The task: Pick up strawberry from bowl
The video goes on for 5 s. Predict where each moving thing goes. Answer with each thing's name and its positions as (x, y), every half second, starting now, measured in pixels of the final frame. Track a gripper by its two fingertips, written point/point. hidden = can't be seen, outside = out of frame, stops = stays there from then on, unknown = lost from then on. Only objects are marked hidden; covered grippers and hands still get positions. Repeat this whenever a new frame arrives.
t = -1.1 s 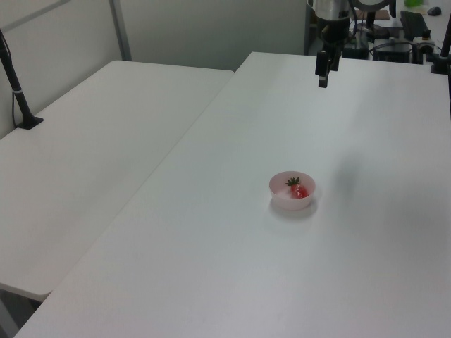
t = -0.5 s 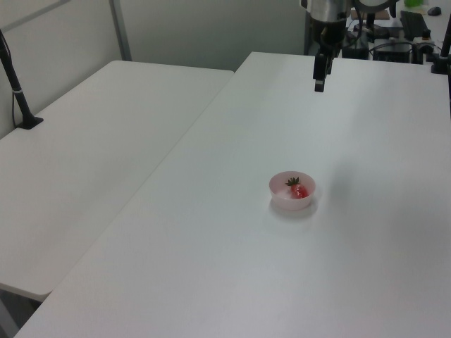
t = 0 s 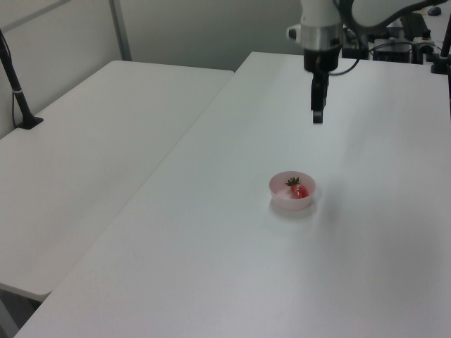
red strawberry: (298, 189) (298, 189) (298, 189) (298, 189) (299, 190) (298, 188) (301, 168) (314, 121) (327, 79) (329, 77) (316, 120)
gripper: (322, 106)/(319, 123) (308, 155)/(302, 173) (301, 179)/(293, 197) (301, 181)/(294, 199) (303, 190)/(298, 205) (301, 192)/(299, 202) (301, 176)/(298, 185) (315, 121)/(313, 128) (328, 82)/(327, 87) (325, 78)/(325, 83) (318, 121)/(318, 127)

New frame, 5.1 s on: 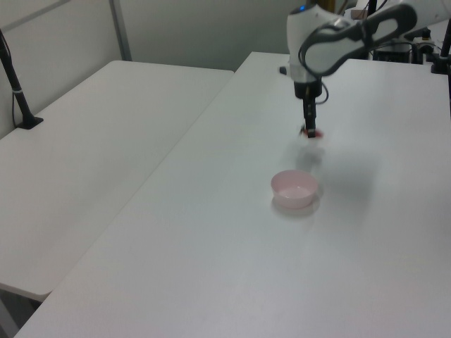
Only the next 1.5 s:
red strawberry: (312, 132) (310, 142) stops
gripper: (312, 130)/(313, 138) (308, 127)/(309, 142) (324, 65)/(318, 79) (339, 53)/(333, 66)

